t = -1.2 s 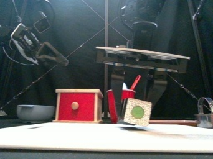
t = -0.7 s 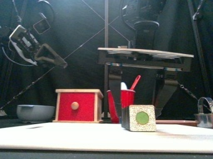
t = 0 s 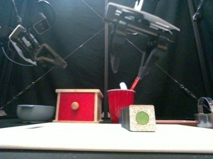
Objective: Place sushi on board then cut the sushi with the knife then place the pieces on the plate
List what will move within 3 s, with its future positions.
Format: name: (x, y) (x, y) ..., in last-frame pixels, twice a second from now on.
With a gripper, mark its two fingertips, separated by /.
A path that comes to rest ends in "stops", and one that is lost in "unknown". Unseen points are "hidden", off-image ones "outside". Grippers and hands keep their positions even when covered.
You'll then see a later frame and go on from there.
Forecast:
robot's left gripper: (66, 65)/(66, 65) (66, 63)/(65, 63) (66, 59)/(66, 59) (67, 62)/(67, 62) (67, 63)/(67, 62) (65, 65)/(65, 65) (64, 66)/(64, 66)
robot's right gripper: (111, 78)/(140, 85) (120, 46)/(136, 56) (137, 49)/(146, 59) (135, 62)/(141, 73) (131, 70)/(136, 81) (127, 76)/(133, 87) (127, 80)/(133, 91)

